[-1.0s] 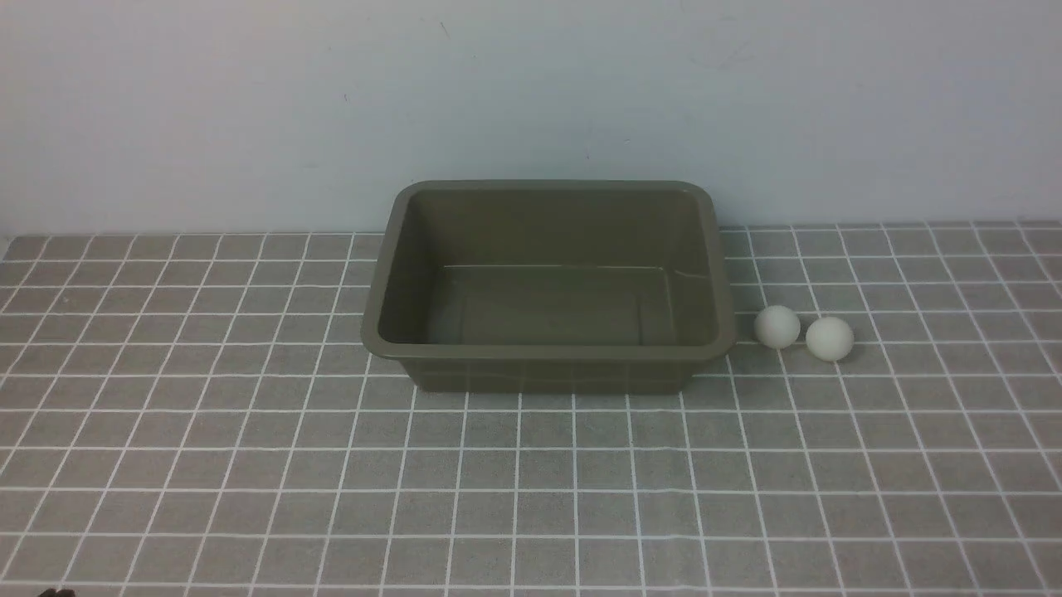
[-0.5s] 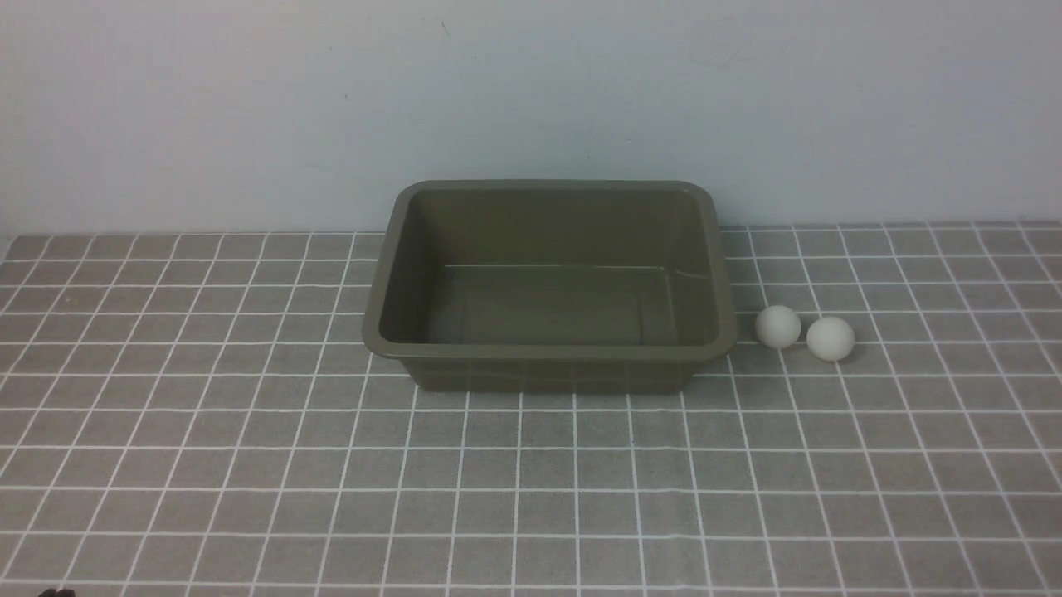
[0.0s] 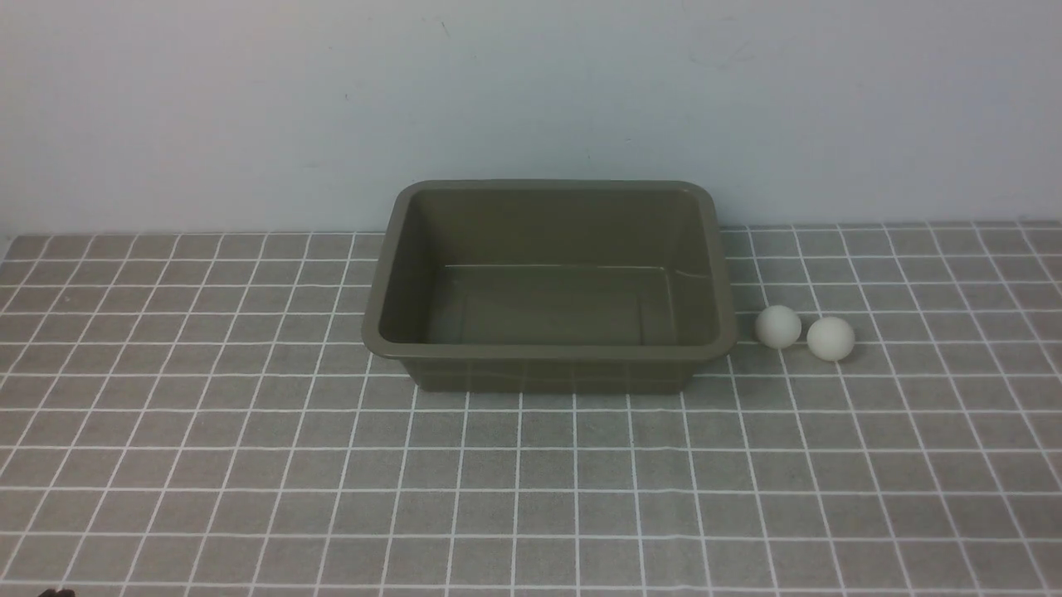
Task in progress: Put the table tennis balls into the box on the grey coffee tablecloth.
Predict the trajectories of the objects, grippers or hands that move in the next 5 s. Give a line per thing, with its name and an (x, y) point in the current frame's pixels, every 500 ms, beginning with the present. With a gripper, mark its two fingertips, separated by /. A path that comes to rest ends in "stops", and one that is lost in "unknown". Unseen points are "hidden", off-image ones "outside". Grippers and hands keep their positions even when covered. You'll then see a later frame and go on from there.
white table tennis ball: (830, 338) (830, 338) (830, 338) (830, 338) (830, 338) (832, 338) (809, 317) (669, 242) (611, 263) (553, 285) (529, 285)
white table tennis ball: (777, 327) (777, 327) (777, 327) (777, 327) (776, 327) (772, 330) (772, 330) (772, 330) (772, 330) (772, 330) (750, 298)
robot's right gripper: outside outside (1012, 204)/(1012, 204) (898, 252)/(900, 252) (799, 306)/(848, 302) (810, 319)/(872, 312) (819, 323)/(860, 319) (635, 248)/(680, 240) (825, 236)/(892, 223) (759, 324)/(812, 325) (786, 277)/(827, 274)

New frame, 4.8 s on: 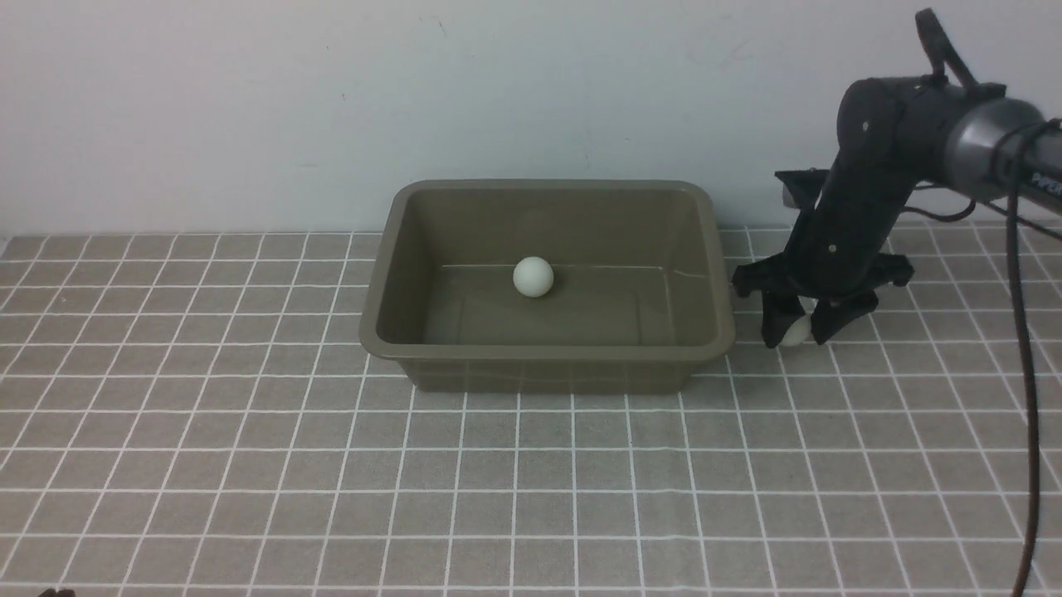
white table tennis ball: (533, 277) (523, 298) (532, 331) (552, 357) (580, 360) (611, 357) (621, 362) (613, 361) (601, 358) (588, 356) (581, 355)
white table tennis ball: (792, 325) (688, 257) (654, 299) (656, 294) (656, 295) (654, 303) (655, 314) (651, 313) stops
robot's right gripper: (772, 339)/(810, 337) (668, 249)/(708, 244) (679, 162)/(728, 148) (1056, 52)/(1056, 52) outside outside outside stops

